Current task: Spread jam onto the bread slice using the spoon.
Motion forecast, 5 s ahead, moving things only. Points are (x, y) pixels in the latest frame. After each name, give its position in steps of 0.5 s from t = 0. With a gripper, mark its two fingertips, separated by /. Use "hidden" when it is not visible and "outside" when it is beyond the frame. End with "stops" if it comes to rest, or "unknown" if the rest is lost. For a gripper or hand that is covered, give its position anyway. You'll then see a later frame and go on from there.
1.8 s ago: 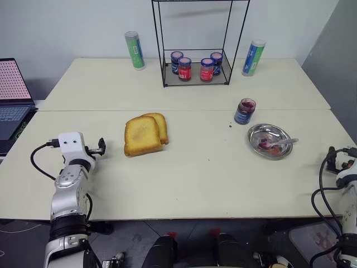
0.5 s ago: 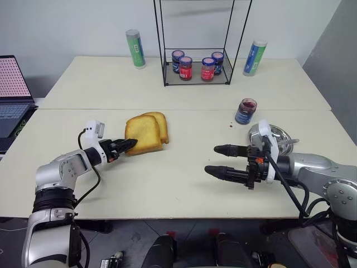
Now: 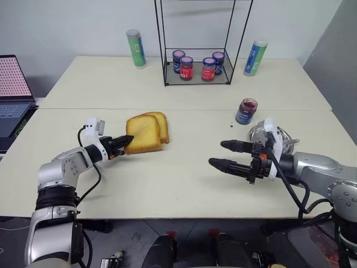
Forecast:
toasted bread slice: (143, 134) (197, 132) (204, 155) (201, 156) (200, 156) (200, 156) (200, 156) (201, 156) (205, 158) (204, 159) (202, 159)
left gripper: (134, 137)/(131, 142) (187, 130)/(183, 133) (195, 154)/(189, 150) (176, 166)/(167, 151) (213, 161)/(209, 132) (215, 161)/(211, 132) (218, 161)/(214, 132) stops
right gripper: (208, 161)/(220, 143) (231, 161)/(248, 150) (263, 143)/(287, 143) (308, 136)/(310, 130) (297, 133)/(297, 128) (292, 136)/(292, 129) (287, 138)/(288, 131) (288, 134)/(289, 128) (288, 129)/(288, 122) (290, 137)/(290, 131) (285, 146)/(287, 139)

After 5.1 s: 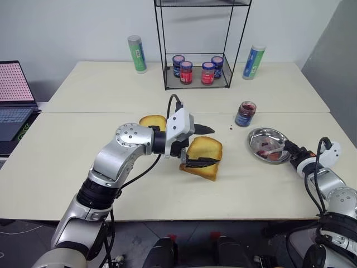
metal spoon: (275, 150) (283, 151) (285, 153) (286, 135) (269, 109) (254, 93) (251, 95) (249, 95) (252, 94) (255, 93) (260, 90)
left gripper: (220, 161)/(215, 132) (220, 161)/(215, 132) (220, 161)/(215, 132) (220, 156)/(214, 128) (218, 146)/(207, 121) (216, 137)/(201, 115) (215, 133)/(199, 111) (214, 130)/(197, 108) (214, 130)/(198, 108) stops
right gripper: (284, 147)/(286, 141) (296, 146)/(297, 141) (299, 146)/(301, 140) (301, 123)/(303, 117) (280, 96)/(282, 85) (259, 78)/(264, 62) (256, 81)/(258, 68) (254, 80)/(255, 71) (261, 81)/(262, 72) (267, 81)/(268, 73) (275, 79)/(278, 71)

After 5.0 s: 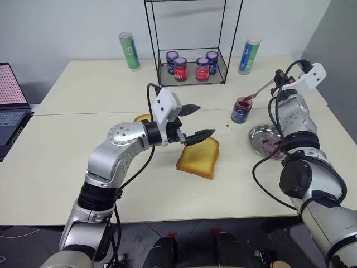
metal spoon: (260, 90) (262, 75) (211, 103) (197, 125) (192, 138) (194, 145) (200, 133) (200, 138) (202, 130) (207, 133) (219, 138)
left gripper: (216, 130)/(201, 107) (211, 131)/(197, 108) (181, 166)/(167, 145) (182, 167)/(166, 146) (182, 166)/(166, 146) (183, 164)/(166, 143) (182, 162)/(165, 142) (181, 161)/(164, 140) stops
right gripper: (275, 79)/(278, 71) (281, 64)/(288, 54) (221, 82)/(220, 72) (188, 107)/(190, 102) (176, 124)/(179, 119) (177, 132)/(180, 128) (184, 117)/(188, 112) (187, 121)/(191, 117) (199, 110)/(199, 104) (213, 115)/(211, 107) (226, 122)/(224, 113)

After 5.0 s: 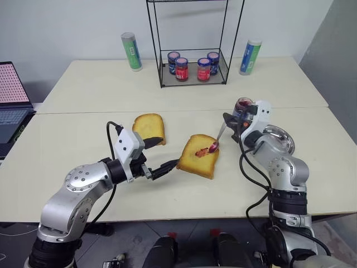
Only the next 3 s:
metal spoon: (219, 138) (218, 138) (218, 139) (253, 131) (285, 132) (282, 143) (279, 144)
left gripper: (180, 160)/(164, 138) (180, 159)/(164, 138) (180, 159)/(165, 137) (205, 158)/(196, 133) (235, 154)/(232, 128) stops
right gripper: (226, 122)/(224, 113) (226, 123)/(223, 114) (225, 123)/(223, 115) (267, 116)/(267, 107) (305, 121)/(307, 112) (298, 132)/(301, 124) (293, 133)/(295, 121)

